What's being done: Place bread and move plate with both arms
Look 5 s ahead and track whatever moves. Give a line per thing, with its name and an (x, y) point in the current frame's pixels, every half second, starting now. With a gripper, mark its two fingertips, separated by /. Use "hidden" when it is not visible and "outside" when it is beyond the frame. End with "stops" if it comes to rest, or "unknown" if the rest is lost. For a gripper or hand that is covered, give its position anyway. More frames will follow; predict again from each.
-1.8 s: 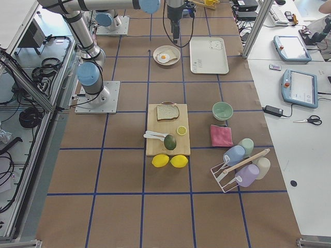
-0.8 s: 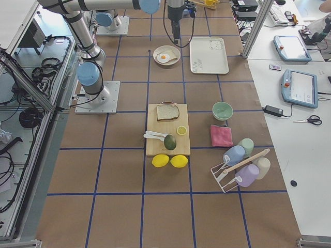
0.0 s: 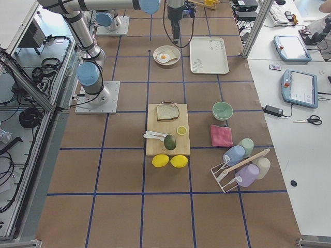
robot's right gripper: (174, 34)/(176, 44) (174, 35)/(176, 45) (176, 40)/(177, 50) (178, 52)/(178, 63) (179, 68)/(179, 78) (179, 87)/(177, 96) (178, 98)/(176, 105) (177, 102)/(175, 109) (176, 104)/(174, 110) stops

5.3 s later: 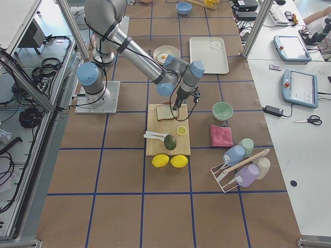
plain bread slice: (168, 112) (166, 114) (169, 106) (169, 88) (169, 69) (170, 51) (169, 52) (168, 53) stops
robot's right gripper: (174, 107)/(174, 109) (172, 107)/(172, 108) (174, 99)/(174, 99) (180, 79)/(180, 79) (179, 55)/(179, 55) (176, 45)/(175, 45) (172, 45)/(172, 45) (174, 47)/(173, 48) (177, 46)/(173, 48) (181, 43)/(175, 48) (179, 38)/(176, 47)

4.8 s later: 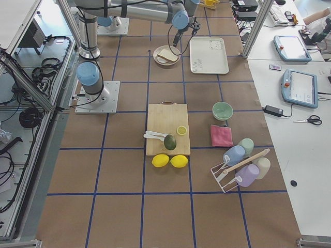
plain bread slice: (168, 55) (168, 55) (168, 55) (168, 55) (167, 55) (166, 54) (165, 53) (169, 51) (173, 49) (184, 47) (196, 46)
round cream plate: (167, 55) (167, 55) (167, 55) (167, 55) (166, 55) (165, 55) (165, 54) (168, 52) (171, 50) (182, 48) (195, 46)
bread slice with fried egg: (166, 56) (166, 56) (166, 56) (166, 56) (166, 56) (165, 56) (164, 55) (167, 53) (171, 51) (182, 49) (195, 47)
robot's left gripper: outside (169, 3)/(171, 9) (162, 26)/(165, 32) (159, 35)/(161, 42) (160, 41)/(162, 48) (161, 46)/(161, 48) (162, 46)/(162, 47) (165, 43)/(165, 44) (168, 40)/(169, 40) (175, 37)/(175, 37) (190, 36)/(190, 36)
robot's right gripper: (180, 39)/(175, 46) (179, 39)/(180, 49) (181, 38)/(185, 48) (180, 39)/(183, 49) (181, 40)/(184, 50) (182, 42)/(185, 52) (182, 43)/(185, 53) (183, 42)/(185, 53) (184, 41)/(186, 51) (182, 39)/(184, 49) (180, 37)/(183, 47)

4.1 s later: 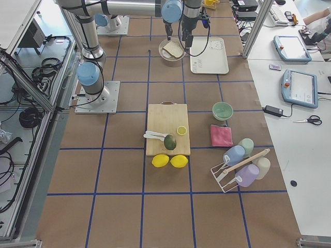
plain bread slice: (173, 49) (186, 47) (198, 45) (207, 48) (210, 50) stops
round cream plate: (172, 50) (185, 47) (197, 45) (206, 48) (208, 51) stops
bread slice with fried egg: (171, 51) (184, 49) (197, 47) (205, 50) (208, 52) stops
robot's left gripper: (169, 39)/(169, 39) (177, 36)/(177, 36) (192, 36)/(193, 36) (202, 40)/(203, 41) (203, 42)/(204, 42) (200, 31)/(204, 34) (188, 15)/(193, 18) outside/(175, 3) outside outside outside
robot's right gripper: (184, 41)/(186, 51) (181, 39)/(184, 49) (179, 37)/(182, 47) (175, 36)/(177, 46) (174, 36)/(176, 46) stops

